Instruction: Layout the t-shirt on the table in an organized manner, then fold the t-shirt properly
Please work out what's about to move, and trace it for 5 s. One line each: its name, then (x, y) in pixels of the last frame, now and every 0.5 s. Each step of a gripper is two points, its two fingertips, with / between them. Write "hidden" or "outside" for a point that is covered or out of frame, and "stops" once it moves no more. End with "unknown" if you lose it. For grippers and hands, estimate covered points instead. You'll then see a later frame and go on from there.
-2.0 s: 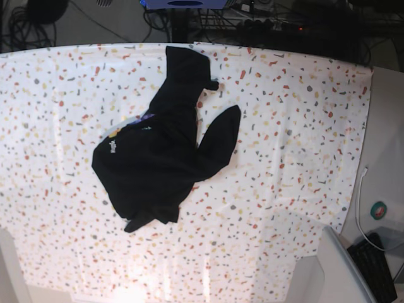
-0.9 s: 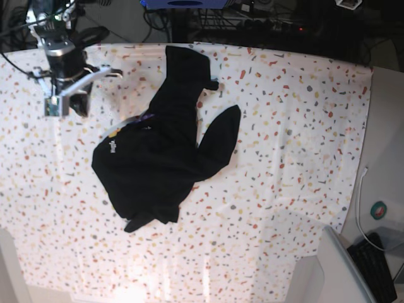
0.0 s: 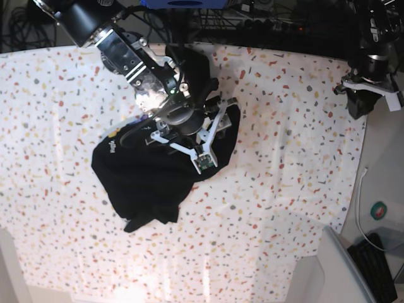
black t-shirt: (164, 148) (164, 148) (164, 148) (163, 149) (143, 152) (117, 163) (100, 180) (90, 196) (80, 211) (101, 208) (144, 193)
robot's left gripper: (364, 111)/(357, 115) (387, 71)/(375, 80) (387, 73)/(374, 82) (387, 78)/(375, 86) (355, 87)/(338, 91) (349, 103)/(332, 106) (383, 98)/(368, 105) (386, 94)/(371, 101) (385, 96)/(370, 103) (383, 95)/(369, 102) (395, 81)/(382, 90)
robot's right gripper: (217, 144)/(193, 153) (230, 124)/(206, 133) (233, 137)/(210, 147) (230, 150)/(229, 150) (41, 180)/(41, 180) outside outside outside outside (170, 189)/(169, 189) (170, 214)/(170, 215)

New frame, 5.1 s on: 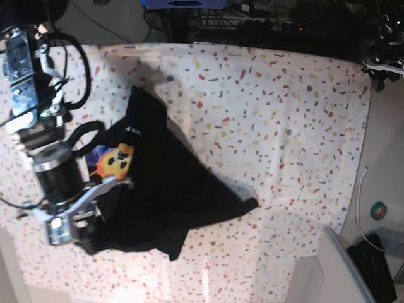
black t-shirt: (153, 189) (116, 188) (80, 187) (73, 187) (72, 187) (75, 182) (82, 169) (88, 158) (94, 161) (130, 169) (170, 174)
robot's left gripper: (394, 80)/(381, 88) (394, 85)/(381, 94) (369, 95)/(354, 102) (368, 95)/(353, 101) (383, 86)/(369, 94) (383, 88)/(369, 96) (361, 103)/(346, 109) (248, 160)/(247, 160) (138, 119)/(138, 119) (250, 183)/(249, 183) (266, 233)/(266, 233)
robot's right gripper: (105, 251)/(105, 251) outside outside (142, 188)/(117, 198) (137, 180)/(127, 185) (121, 168)/(121, 169) (113, 90)/(112, 90) (143, 73)/(125, 80) (26, 140)/(8, 139) (21, 145)/(4, 143) (63, 194)/(44, 194)

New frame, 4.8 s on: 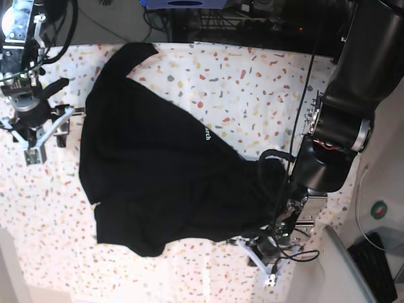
black t-shirt: (170, 174) (170, 174) (170, 174) (172, 173) (179, 165) (187, 157) (192, 151) (223, 148) (230, 155) (189, 161) (168, 162)
robot's left gripper: (257, 259)/(257, 259) (346, 137)/(346, 137) (376, 89)/(376, 89) (379, 92)/(379, 92) outside (399, 109)/(399, 109) (243, 112)/(243, 112) (333, 112)/(333, 112) (330, 159)/(330, 159) (312, 115)/(312, 115) (257, 120)/(257, 120)
robot's right gripper: (60, 151)/(41, 152) (84, 207)/(68, 208) (95, 194)/(80, 194) (90, 183)/(89, 183) (251, 118)/(251, 119) (262, 105)/(251, 123) (114, 203)/(114, 203) (125, 201)/(125, 201) (130, 214)/(130, 214) (48, 183)/(48, 183) (24, 137)/(24, 137)

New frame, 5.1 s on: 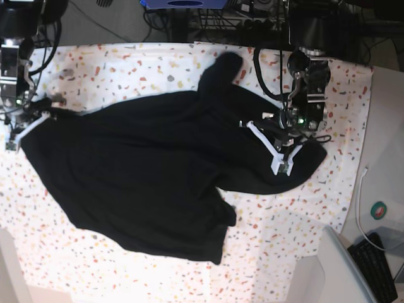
black t-shirt: (165, 162) (184, 178) (184, 178) (184, 176) (184, 170) (186, 167) (186, 167) (186, 167) (186, 166) (191, 162) (202, 153)
robot's left gripper: (265, 136)/(265, 136) (272, 222)/(272, 222) (286, 136)/(286, 136) (249, 101)/(249, 101) (316, 143)/(316, 143) (331, 135)/(331, 135) (364, 127)/(348, 146) (343, 156)/(325, 166) (330, 151)/(329, 151) (349, 107)/(348, 107) (350, 91)/(349, 91)
robot's right gripper: (23, 131)/(23, 131) (86, 127)/(86, 127) (59, 151)/(59, 151) (69, 159)/(69, 159) (86, 112)/(86, 112) (93, 134)/(93, 134) (105, 129)/(93, 129) (105, 127)/(93, 126) (104, 120)/(92, 119) (106, 122)/(94, 122) (113, 131)/(101, 131)

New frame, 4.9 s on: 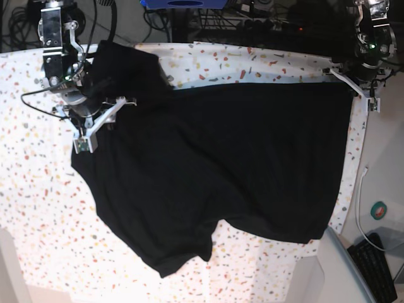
black t-shirt: (201, 154) (204, 150) (204, 152) (198, 167) (190, 178) (183, 184) (183, 184) (183, 183) (183, 182) (186, 173) (189, 162)
robot's left gripper: (353, 94)/(352, 94) (369, 91)/(337, 94) (342, 124)/(342, 124) (311, 137)/(311, 137) (305, 175)/(305, 175) (347, 112)/(342, 115) (339, 111)/(323, 123) (317, 125)/(315, 126) (318, 122)/(317, 123) (319, 119)/(319, 119) (336, 90)/(336, 90)
robot's right gripper: (112, 132)/(100, 132) (108, 135)/(97, 135) (101, 123)/(90, 123) (95, 137)/(95, 137) (73, 172)/(73, 172) (85, 149)/(83, 150) (78, 140)/(57, 134) (63, 129)/(48, 119) (79, 131)/(65, 123) (76, 126)/(76, 125) (79, 79)/(78, 79)

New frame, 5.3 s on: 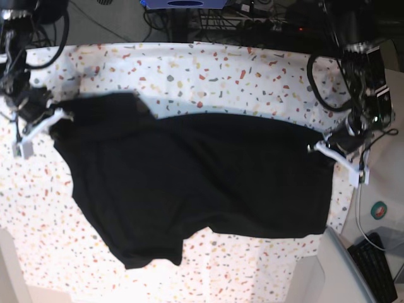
black t-shirt: (188, 177) (160, 264) (147, 247) (138, 204) (144, 187) (153, 176) (161, 178) (166, 191) stops
robot's left gripper: (324, 163)/(323, 164) outside outside (262, 176)/(261, 176) (288, 126)/(287, 126) (307, 116)/(306, 116) (307, 142)/(306, 142) (304, 153)/(303, 154) (302, 154)/(301, 154) (312, 165)/(288, 175) (299, 200)/(271, 217)
robot's right gripper: (61, 143)/(61, 143) outside outside (14, 145)/(14, 144) (27, 99)/(27, 99) (35, 91)/(34, 91) (26, 155)/(26, 155) (49, 179)/(49, 179) (64, 187)/(64, 187) (63, 191)/(48, 186) (43, 187)/(25, 183)

